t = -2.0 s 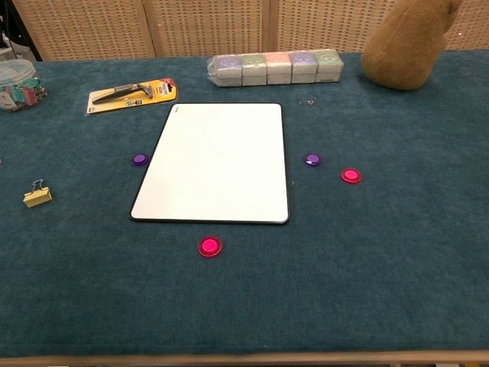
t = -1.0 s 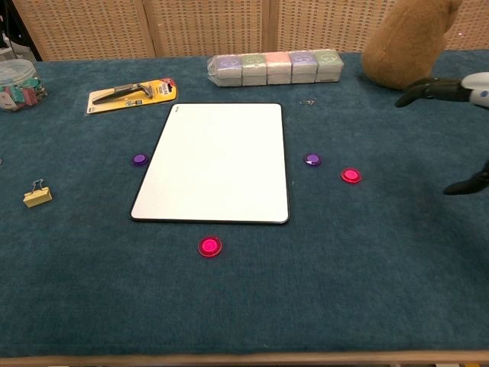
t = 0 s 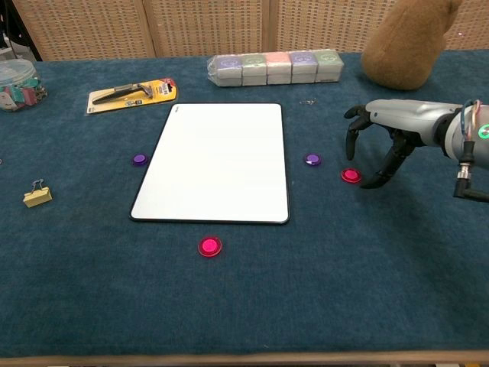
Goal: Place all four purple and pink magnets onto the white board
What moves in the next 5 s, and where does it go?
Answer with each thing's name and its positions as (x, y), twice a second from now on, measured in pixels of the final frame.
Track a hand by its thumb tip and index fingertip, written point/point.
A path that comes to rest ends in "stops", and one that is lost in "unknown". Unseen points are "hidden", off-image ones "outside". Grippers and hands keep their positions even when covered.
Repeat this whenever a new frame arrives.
pink round magnet: (351, 176) (351, 176) (351, 176) (341, 171) (287, 163) (243, 185) (244, 192) stops
purple round magnet: (313, 159) (313, 159) (313, 159) (313, 159) (313, 159) hidden (313, 159) (313, 159) (313, 158) (316, 159) (280, 150)
right robot hand: (362, 187)/(350, 158) (357, 185)/(347, 162) (353, 186)/(344, 166) (341, 181)/(335, 162) (287, 174)/(281, 155) (254, 192)/(244, 168) (296, 178)/(280, 141) (319, 174)/(308, 148) (316, 165)/(310, 152) (318, 167)/(313, 153) (283, 158)/(277, 142)

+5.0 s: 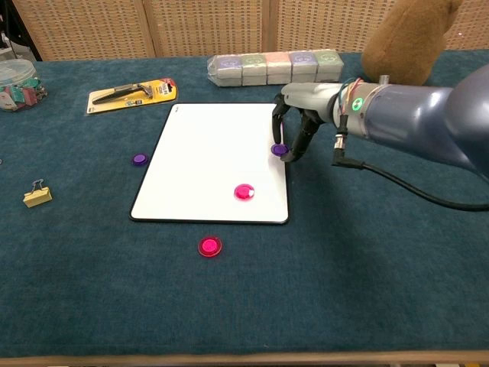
purple round magnet: (280, 150) (250, 170) stops
purple round magnet: (139, 159) (139, 159) (139, 159) (139, 159) (139, 159) (139, 159) (139, 159) (139, 159) (135, 161) (131, 151) (157, 154)
right robot hand: (283, 158)/(277, 142) (267, 167)/(255, 139) (336, 150)/(308, 99) (487, 157)/(453, 109) outside outside outside outside outside outside outside
left robot hand: outside outside outside outside (64, 153)/(92, 112) (124, 163)/(141, 138) (130, 167)/(145, 144) (138, 171)/(152, 148) (140, 171)/(143, 155) (135, 162)/(141, 146) (160, 165)/(167, 148)

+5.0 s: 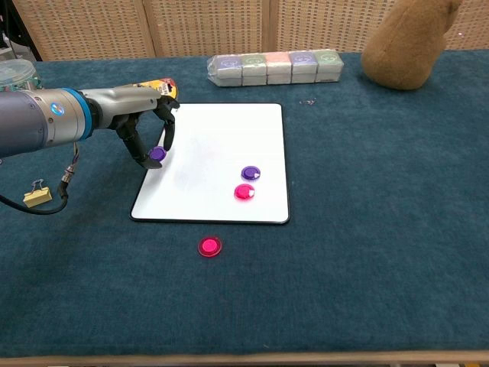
purple round magnet: (157, 154) (172, 164) (175, 168) (175, 168) hidden hidden (175, 168) stops
left robot hand: (160, 165)/(167, 148) (171, 169)/(185, 152) (172, 164)/(198, 132) (145, 200)/(196, 158) (146, 234)/(200, 195) (159, 262)/(216, 224) (176, 262)/(231, 228) (187, 260)/(239, 232) (194, 261)/(239, 239) (194, 259)/(232, 241) (196, 255)/(230, 239)

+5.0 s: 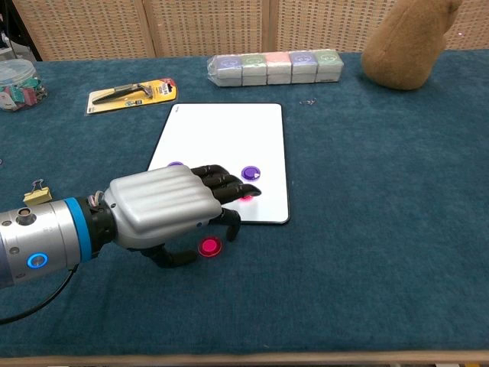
pink round magnet: (209, 246) (203, 243) (199, 213) (178, 182) (177, 184) (170, 185) (167, 186) stops
left robot hand: (196, 255)/(230, 239) (193, 247)/(215, 235) (189, 218)/(210, 204) (168, 189)/(187, 175) (168, 191)/(186, 177) (161, 191)/(179, 177) (158, 193)/(175, 179) (156, 193)/(177, 177) (155, 186)/(182, 165) (120, 167)/(153, 122) (72, 151)/(111, 73)

